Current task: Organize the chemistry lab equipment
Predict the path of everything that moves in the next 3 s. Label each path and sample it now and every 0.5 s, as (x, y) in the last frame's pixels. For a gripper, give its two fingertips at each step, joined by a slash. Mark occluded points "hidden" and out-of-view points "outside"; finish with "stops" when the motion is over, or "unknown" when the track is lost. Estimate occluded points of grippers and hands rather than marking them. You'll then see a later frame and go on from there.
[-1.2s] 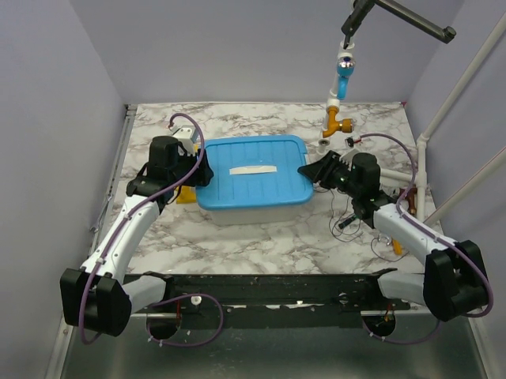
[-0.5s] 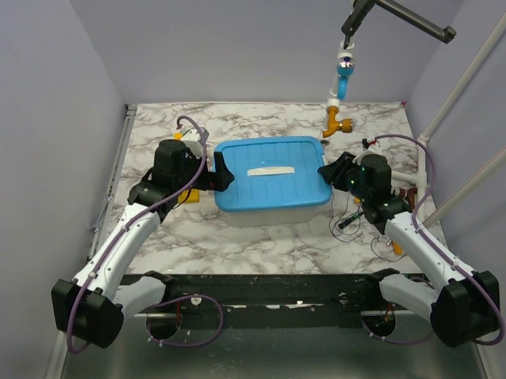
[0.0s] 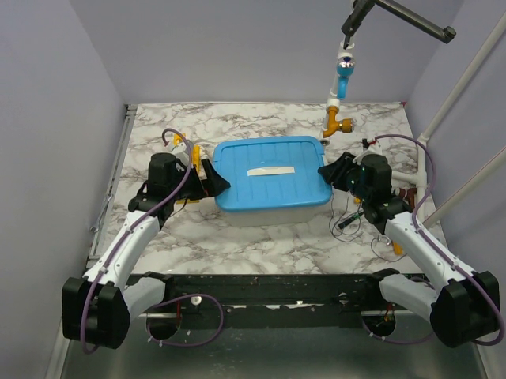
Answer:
robot's left gripper: (208, 186)/(229, 183) (216, 186)/(231, 182) (217, 179)/(234, 179) (221, 174)/(231, 175) (212, 171)/(238, 176) (162, 155)/(195, 157) (147, 170)/(181, 168)
robot's right gripper: (323, 169)/(330, 171) (322, 169)/(329, 172) (324, 169)/(331, 171) (326, 169)/(333, 171) (330, 169)/(352, 175) (366, 153)/(395, 159) (384, 156)/(414, 165)

